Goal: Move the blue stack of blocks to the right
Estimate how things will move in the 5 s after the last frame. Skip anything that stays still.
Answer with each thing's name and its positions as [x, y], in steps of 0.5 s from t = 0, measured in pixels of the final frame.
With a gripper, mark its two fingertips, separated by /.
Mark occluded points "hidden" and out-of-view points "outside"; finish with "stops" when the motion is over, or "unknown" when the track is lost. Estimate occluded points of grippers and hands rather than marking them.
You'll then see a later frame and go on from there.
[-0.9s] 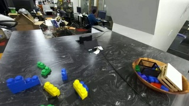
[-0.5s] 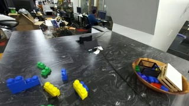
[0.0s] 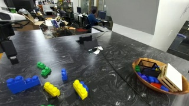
blue stack of blocks: [23, 84] [23, 84] [23, 84] [23, 84] [23, 84] [23, 84] [23, 84] [23, 85] [23, 83] [25, 79] [25, 86]
gripper: [16, 63]/[11, 58] [17, 65]/[10, 59] [16, 66]/[9, 60] [19, 71]/[14, 64] [16, 82]/[14, 73] [6, 88]/[6, 77] [11, 91]/[11, 80] [16, 91]/[16, 83] [17, 87]/[17, 83] [17, 79]/[17, 75] [20, 86]/[22, 80]

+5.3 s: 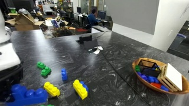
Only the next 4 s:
blue stack of blocks: [24, 96] hidden hidden [32, 105] hidden hidden hidden hidden hidden
gripper: [13, 99]/[18, 91] outside outside outside [55, 105]/[63, 98] outside outside outside outside

